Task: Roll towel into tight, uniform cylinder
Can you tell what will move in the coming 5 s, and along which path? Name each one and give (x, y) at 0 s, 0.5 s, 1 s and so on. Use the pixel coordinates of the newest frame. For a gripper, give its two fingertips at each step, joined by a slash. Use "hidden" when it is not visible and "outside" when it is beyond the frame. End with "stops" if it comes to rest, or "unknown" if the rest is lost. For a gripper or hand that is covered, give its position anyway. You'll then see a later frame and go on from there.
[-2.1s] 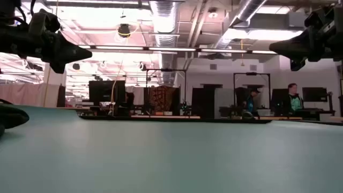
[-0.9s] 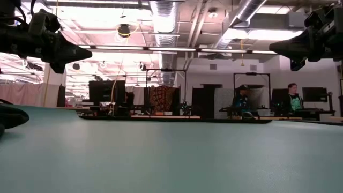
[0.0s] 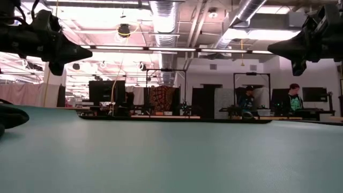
black cloth towel: (8, 118) (8, 118) (8, 118) (8, 118) (8, 118) (8, 118) (8, 118) (8, 118) (8, 118) (63, 107) (119, 96)
robot's left gripper: (91, 54)/(91, 54) (91, 55)/(91, 55) outside (62, 12)/(51, 1) outside outside outside outside outside stops
robot's right gripper: (266, 49)/(266, 50) (266, 44)/(266, 46) outside (232, 8)/(228, 18) (132, 15)/(135, 17) (18, 21)/(37, 22) outside outside outside outside (78, 22)/(79, 22)

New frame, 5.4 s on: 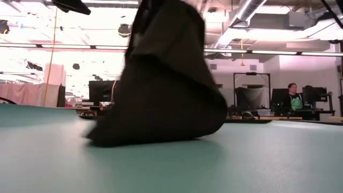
black cloth towel: (164, 87) (173, 88) (170, 88) (168, 87) (165, 87) (164, 90) (173, 94) (159, 94) (132, 94) (132, 97) (131, 98)
robot's left gripper: (92, 11)/(88, 7) (108, 25)/(100, 19) (121, 51)/(117, 49) (130, 54)/(128, 52) (136, 58)/(136, 58) (134, 44)/(134, 44) (123, 21)/(123, 21) (110, 13)/(110, 13) (105, 16)/(105, 16) (101, 24)/(101, 24) (101, 27)/(101, 27)
robot's right gripper: (154, 4)/(154, 4) (156, 1)/(156, 1) (150, 16)/(151, 16) (147, 12)/(147, 12) (146, 9)/(146, 9) (150, 5)/(151, 6) (179, 16)/(182, 16) (152, 24)/(159, 24) (160, 85)/(166, 75) (170, 55)/(176, 48) (82, 85)/(86, 76)

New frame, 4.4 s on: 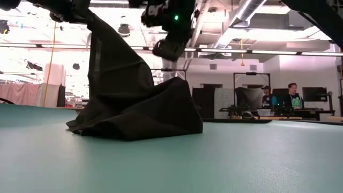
black cloth towel: (132, 96) (131, 98) (131, 100) (131, 100) (132, 101) (132, 102) (132, 103) (130, 102) (135, 89) (149, 75) (160, 75)
robot's left gripper: (102, 21)/(102, 21) (101, 26)/(101, 26) (101, 28)/(101, 28) (101, 29)/(101, 29) (101, 28)/(101, 28) (102, 28)/(102, 28) (102, 28)/(102, 28) (101, 29)/(101, 29) (103, 28)/(103, 28) (113, 4)/(113, 4) outside
robot's right gripper: (174, 61)/(178, 53) (91, 63)/(95, 57) (74, 110)/(78, 100) (87, 131)/(89, 119) (89, 115)/(91, 107) (90, 120)/(93, 112) (100, 128)/(102, 120) (92, 110)/(92, 109) (131, 14)/(131, 14) outside outside

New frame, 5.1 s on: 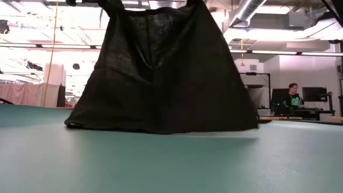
black cloth towel: (162, 76) (165, 86) (167, 96) (167, 104) (167, 109) (165, 110) (163, 111) (162, 114) stops
robot's left gripper: (113, 1)/(113, 1) (108, 33)/(108, 33) (115, 56)/(115, 56) (121, 65)/(121, 65) (114, 77)/(114, 77) (106, 82)/(106, 82) (103, 84)/(103, 84) (96, 92)/(96, 92) (93, 94)/(93, 94) (92, 93)/(92, 93) (88, 92)/(88, 92)
robot's right gripper: (196, 3)/(196, 3) (197, 16)/(197, 16) (205, 48)/(205, 48) (209, 63)/(209, 63) (206, 65)/(206, 65) (212, 68)/(212, 68) (230, 85)/(230, 85) (223, 88)/(223, 88) (225, 90)/(225, 90) (227, 91)/(227, 91) (235, 87)/(235, 87)

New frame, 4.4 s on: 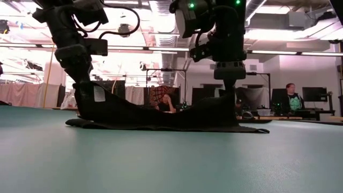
black cloth towel: (162, 115) (161, 114) (160, 113) (159, 112) (159, 116) (161, 120) stops
robot's left gripper: (92, 93)/(92, 93) (88, 92)/(88, 92) (83, 94)/(83, 94) (82, 94)/(82, 94) (83, 93)/(83, 93) (79, 92)/(74, 91) (99, 81)/(93, 79) (111, 76)/(106, 75) (119, 75)/(117, 75) (118, 77)/(116, 78) (118, 78)/(118, 79)
robot's right gripper: (227, 91)/(227, 91) (233, 88)/(233, 88) (234, 88)/(234, 88) (234, 90)/(234, 90) (235, 93)/(235, 91) (229, 91)/(229, 87) (219, 92)/(218, 91) (227, 111)/(226, 109) (223, 114)/(222, 113) (225, 118)/(222, 116) (225, 120)/(222, 118)

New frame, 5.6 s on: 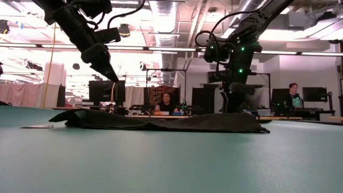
black cloth towel: (162, 122) (162, 122) (162, 122) (162, 122) (162, 122) (162, 122) (163, 122) (166, 122) (168, 122) stops
robot's left gripper: (118, 80)/(118, 80) (118, 80)/(118, 81) (118, 80)/(118, 81) (118, 80)/(118, 81) (118, 80)/(118, 81) (118, 80)/(118, 81) (118, 80)/(118, 81) (118, 80)/(118, 81) (118, 80)/(118, 81) (123, 91)/(121, 93) (126, 97)/(127, 95)
robot's right gripper: (223, 119)/(221, 117) (228, 124)/(226, 122) (222, 119)/(221, 118) (219, 116)/(217, 115) (222, 119)/(221, 118) (226, 123)/(224, 121) (225, 123)/(224, 121) (225, 122)/(225, 122) (222, 112)/(222, 112) (228, 113)/(228, 112) (226, 113)/(225, 112)

